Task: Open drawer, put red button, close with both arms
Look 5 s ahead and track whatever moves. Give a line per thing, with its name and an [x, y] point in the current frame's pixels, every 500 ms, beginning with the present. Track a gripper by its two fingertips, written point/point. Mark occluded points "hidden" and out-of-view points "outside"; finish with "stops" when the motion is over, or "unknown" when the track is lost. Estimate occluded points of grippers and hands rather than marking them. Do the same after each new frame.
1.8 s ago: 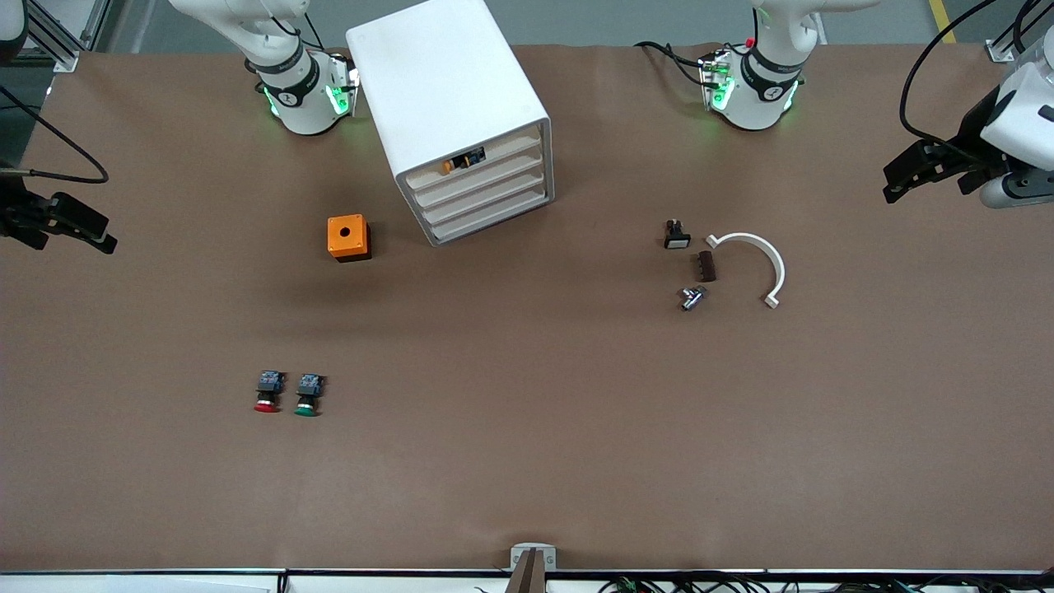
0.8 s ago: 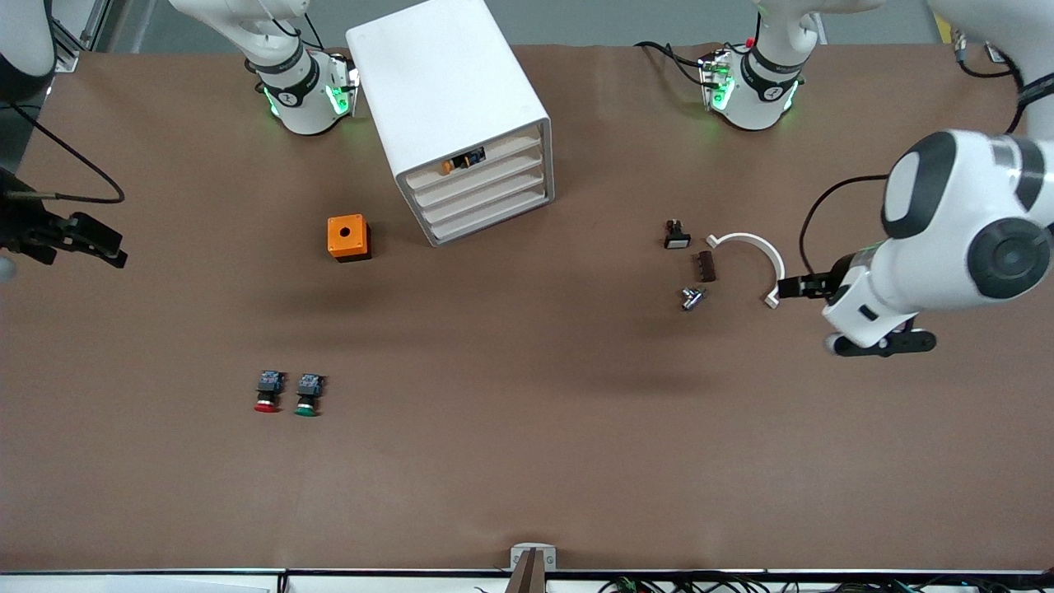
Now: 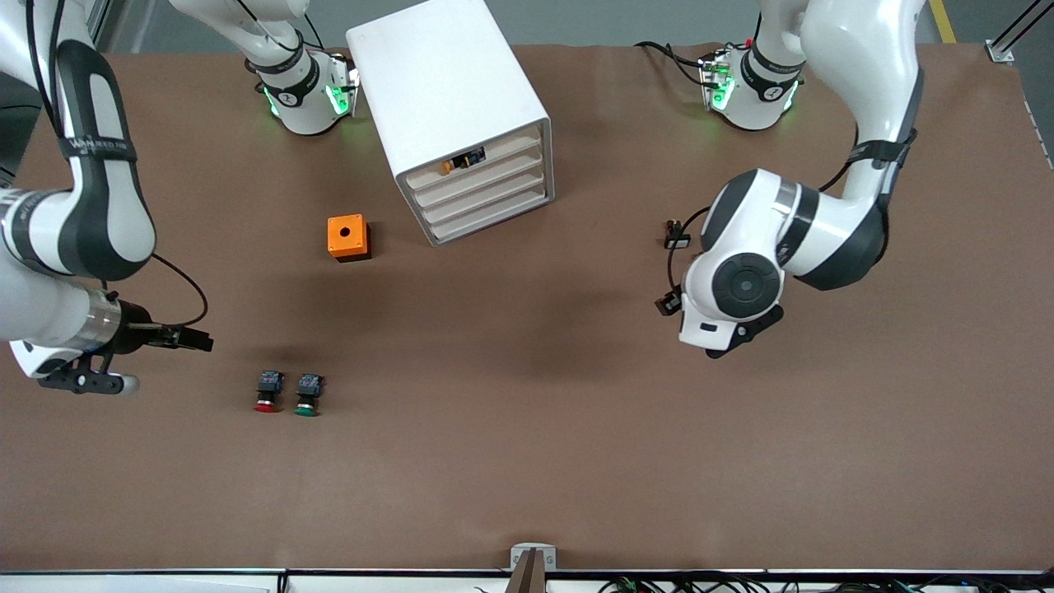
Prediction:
red push button: [268, 390] [268, 390] [268, 390] [268, 390] [267, 393] [246, 401] [221, 371] [271, 335] [340, 298] [409, 268] [471, 246]
white drawer: [461, 132] [461, 132] [461, 132] [461, 132] [461, 132] [461, 132] [472, 157] [482, 180] [491, 199] stops
robot's left gripper: [670, 296]/[713, 268] [615, 277]/[638, 235] [587, 254]/[597, 212] [556, 224]/[553, 187] [524, 202]/[516, 176] [505, 177]/[501, 163] [514, 191]/[513, 186] [534, 229]/[533, 224] [545, 249]/[542, 236] [588, 286]/[582, 252] [647, 315]/[638, 275]
robot's right gripper: [161, 341]/[208, 346] [206, 367]/[247, 373] [240, 374]/[278, 381] [251, 372]/[286, 378] [263, 376]/[280, 379] [248, 387]/[265, 390] [220, 349]/[239, 355] [269, 306]/[288, 318] [354, 270]/[369, 288] [434, 241]/[444, 261] [488, 228]/[495, 248]

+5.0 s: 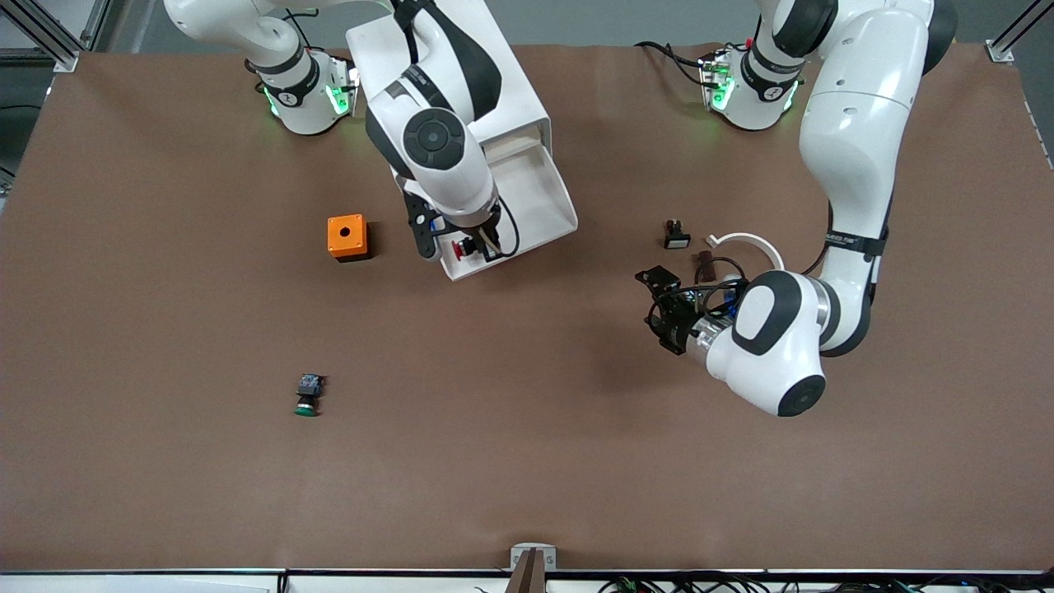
red push button: [473, 245] [482, 245] [492, 245] [496, 245] [496, 245] [496, 245] [496, 245] [479, 208] [468, 183] stops
white drawer: [491, 199] [491, 199] [491, 199] [491, 199] [491, 199] [491, 199] [491, 199] [474, 161] [463, 136] stops
robot's left gripper: [648, 316]/[640, 276] [679, 327]/[677, 280] [691, 337]/[698, 288] [675, 351]/[700, 307] [611, 353]/[649, 323] [544, 329]/[588, 315] [499, 283]/[542, 272] [471, 243]/[512, 228] [453, 206]/[493, 189] [455, 206]/[494, 189] [515, 280]/[556, 254]
robot's right gripper: [489, 228]/[496, 247] [505, 227]/[510, 246] [504, 218]/[515, 261] [426, 250]/[450, 294] [294, 274]/[336, 307] [166, 273]/[217, 298] [64, 248]/[127, 259] [72, 227]/[133, 237] stops

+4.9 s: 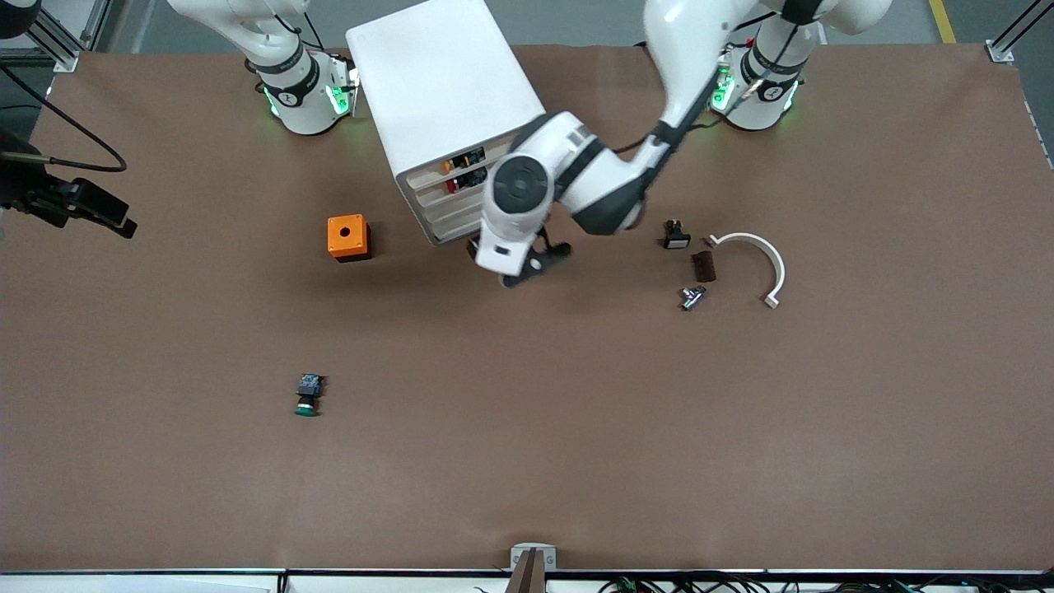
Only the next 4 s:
robot's left gripper: [486, 251]/[526, 229] [615, 343]/[654, 310] [733, 352]/[784, 325] [843, 322]/[909, 304] [901, 262]/[977, 251] [915, 210]/[992, 203] [902, 192]/[973, 187] [897, 189]/[967, 184] [894, 187]/[963, 180]

